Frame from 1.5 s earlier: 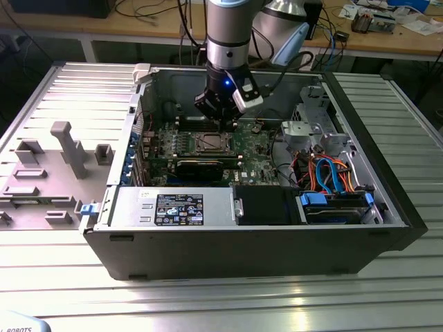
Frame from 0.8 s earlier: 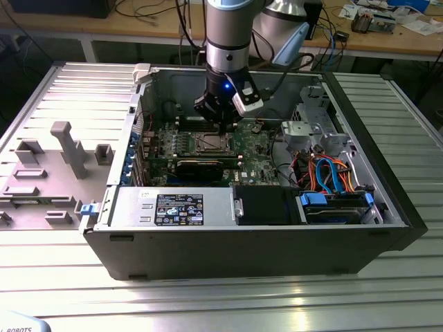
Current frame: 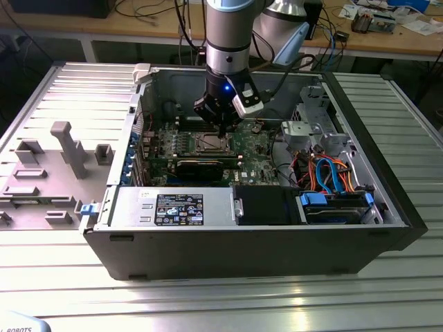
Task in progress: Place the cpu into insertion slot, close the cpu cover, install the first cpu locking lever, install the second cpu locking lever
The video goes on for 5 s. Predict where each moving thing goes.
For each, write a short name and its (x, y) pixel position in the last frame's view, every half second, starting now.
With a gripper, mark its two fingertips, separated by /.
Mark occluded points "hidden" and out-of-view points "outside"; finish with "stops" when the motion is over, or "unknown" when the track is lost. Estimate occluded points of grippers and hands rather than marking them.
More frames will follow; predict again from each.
gripper: (222, 135)/(222, 135) (222, 136)/(222, 136) (222, 136)/(222, 136) (222, 137)/(222, 137) (221, 137)/(221, 137) (220, 138)/(220, 138) (220, 142)/(220, 142) (218, 144)/(218, 144) stops

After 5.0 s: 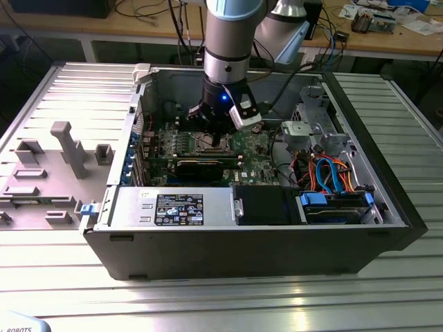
gripper: (217, 144)/(217, 144) (216, 143)/(216, 143) (216, 144)/(216, 144) (216, 145)/(216, 145) (216, 145)/(216, 145) (219, 145)/(219, 145) (217, 146)/(217, 146) (212, 147)/(212, 147) (207, 149)/(207, 149) (205, 151)/(205, 151) (203, 151)/(203, 151)

